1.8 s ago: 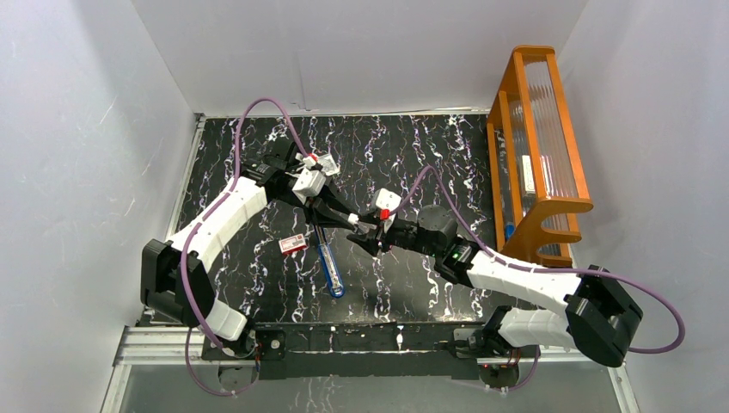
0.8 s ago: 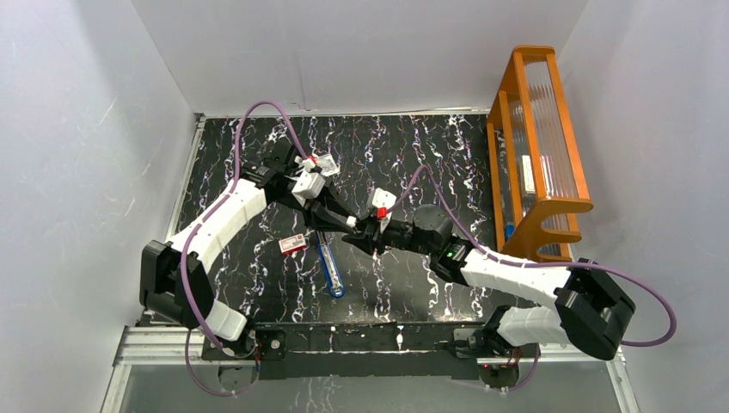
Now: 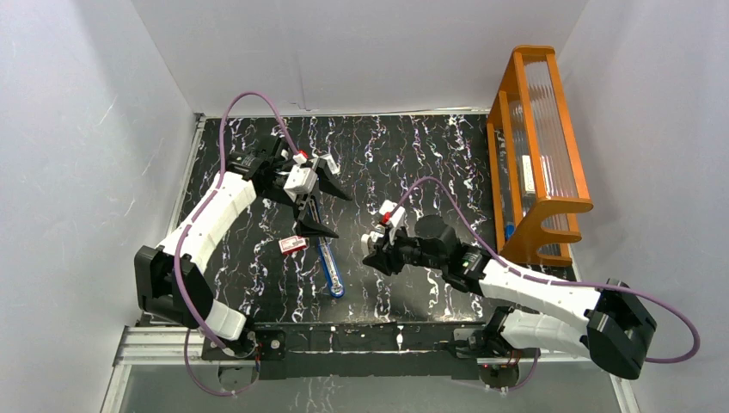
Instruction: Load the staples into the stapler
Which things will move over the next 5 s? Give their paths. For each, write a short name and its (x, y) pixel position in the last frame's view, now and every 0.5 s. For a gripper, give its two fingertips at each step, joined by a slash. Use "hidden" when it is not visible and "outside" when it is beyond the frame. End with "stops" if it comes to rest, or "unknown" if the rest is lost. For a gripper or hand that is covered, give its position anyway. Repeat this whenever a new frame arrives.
small white stapler: (366, 243) (359, 252) (348, 252) stops
robot's left gripper: (351, 199)/(340, 233) (323, 195)/(334, 225) (269, 196)/(300, 197) (260, 202)/(291, 198) (261, 203)/(292, 199) (262, 203)/(293, 199) (263, 209)/(295, 206) (273, 221)/(302, 216) (286, 229)/(312, 224) stops
robot's right gripper: (363, 259)/(369, 250) (351, 259)/(361, 254) (342, 254)/(352, 250) (339, 255)/(349, 251) (339, 256)/(349, 252) (335, 257)/(353, 250) (335, 242)/(356, 234) (366, 230)/(384, 229) (375, 238)/(386, 240) (381, 231)/(385, 232) (381, 230)/(388, 232)

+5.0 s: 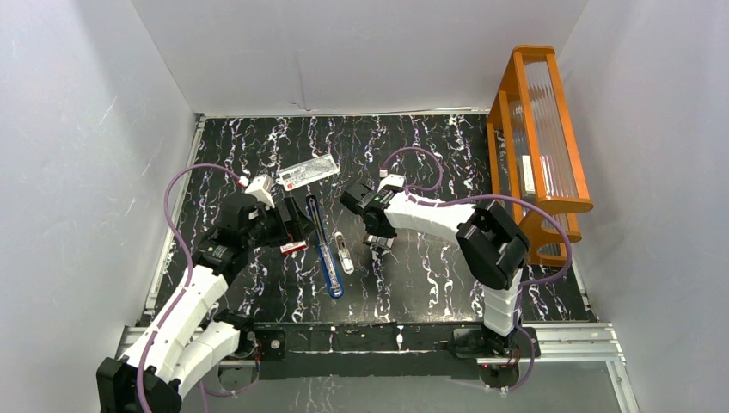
robot's left gripper: (291, 229)/(316, 225) (291, 229)/(316, 225) (291, 229)/(316, 225) (291, 229)/(316, 225) (290, 232)/(315, 227) (267, 235)/(296, 228) stops
robot's right gripper: (381, 231)/(388, 232) (383, 234)/(391, 236) (383, 236)/(390, 237) (384, 235)/(389, 236) (374, 241)/(380, 241) (366, 285)/(372, 283) stops

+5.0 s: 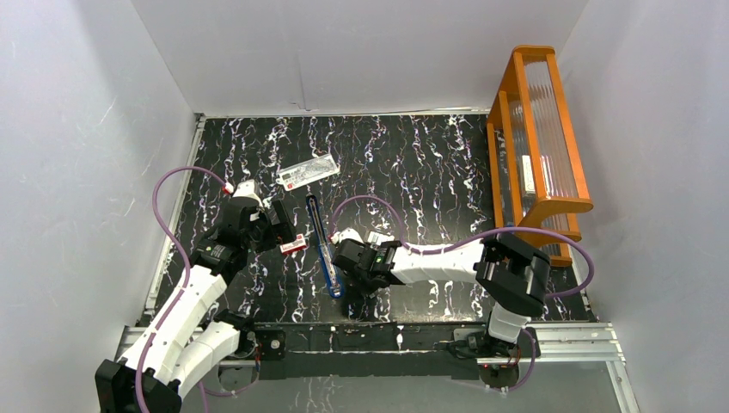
robot's left gripper: (266, 237)/(295, 229) (266, 238)/(295, 230) (262, 238)/(291, 227) (253, 248)/(280, 231) stops
robot's right gripper: (364, 287)/(368, 284) (357, 275)/(362, 272) (327, 250)/(331, 248) (326, 254)/(330, 252) stops

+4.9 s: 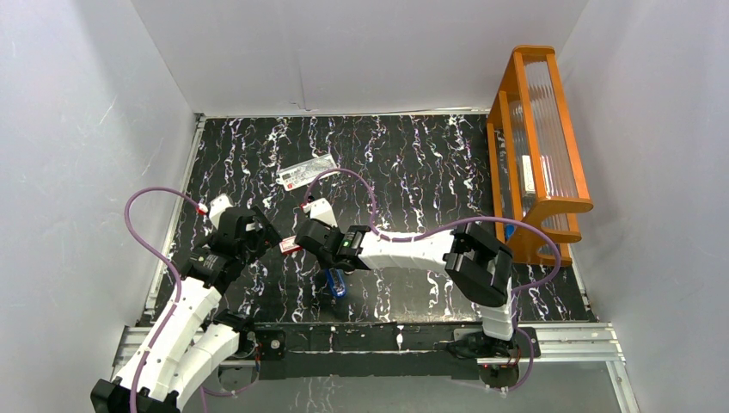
robot's left gripper: (249, 252)/(276, 233) (258, 247)/(285, 231) (271, 236)/(297, 224) stops
robot's right gripper: (323, 256)/(331, 253) (323, 252)/(332, 248) (366, 233)/(380, 232) (370, 240)/(379, 239) (374, 235)/(383, 236) (372, 234)/(382, 235) (371, 235)/(380, 235) (373, 235)/(377, 235) stops

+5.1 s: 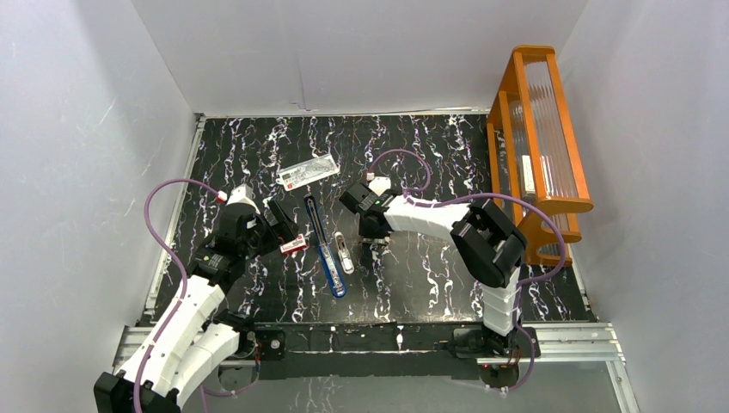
robot's right gripper: (370, 234)/(373, 235) (367, 230)/(373, 231) (365, 234)/(373, 234) (368, 232)/(371, 232) (364, 232)/(374, 232) (364, 221)/(374, 220) (378, 221)/(385, 220) (380, 236)/(387, 234) (378, 242)/(386, 240) (361, 238)/(372, 236) (359, 240)/(370, 237)

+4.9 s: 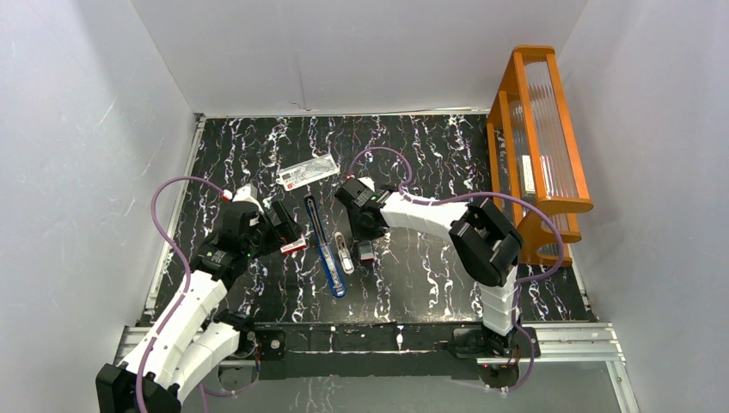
robot's right gripper: (359, 240)/(370, 237) (357, 241)/(370, 238) (358, 241)/(369, 238) (360, 241)/(369, 239) (358, 242)/(370, 239) (361, 242)/(370, 240) (361, 238)/(369, 236) (389, 242)/(398, 242) (402, 251)/(412, 252) (395, 251)/(410, 252) (368, 273)/(378, 272)

